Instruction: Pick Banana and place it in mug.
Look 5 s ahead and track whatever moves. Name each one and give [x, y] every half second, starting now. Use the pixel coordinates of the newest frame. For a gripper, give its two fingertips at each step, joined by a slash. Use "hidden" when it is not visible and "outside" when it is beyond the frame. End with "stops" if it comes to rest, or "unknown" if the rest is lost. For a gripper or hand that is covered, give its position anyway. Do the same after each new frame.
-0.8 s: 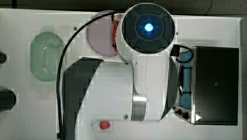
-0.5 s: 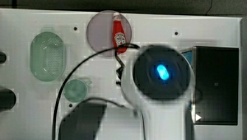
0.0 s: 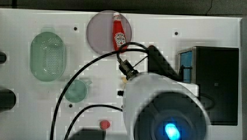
yellow peeled banana: [126, 84] hidden hidden hidden [126, 84] [127, 84] [128, 83] [129, 80] [129, 73] hidden hidden
robot gripper: [129, 92]/[156, 92] [125, 81]/[146, 81] [122, 79]/[139, 80] [121, 81]/[136, 82] [122, 83]/[133, 83] [125, 82]/[132, 83] [127, 81]/[134, 81] [129, 79]/[137, 80] [108, 81]/[118, 82] [62, 86]/[72, 86] [59, 89]/[67, 90]

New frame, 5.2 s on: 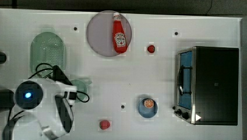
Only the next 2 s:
robot gripper: [63, 89]/[70, 90] [72, 87]/[79, 90] [74, 84]/[87, 89] [76, 82]/[96, 88] [77, 80]/[100, 87]

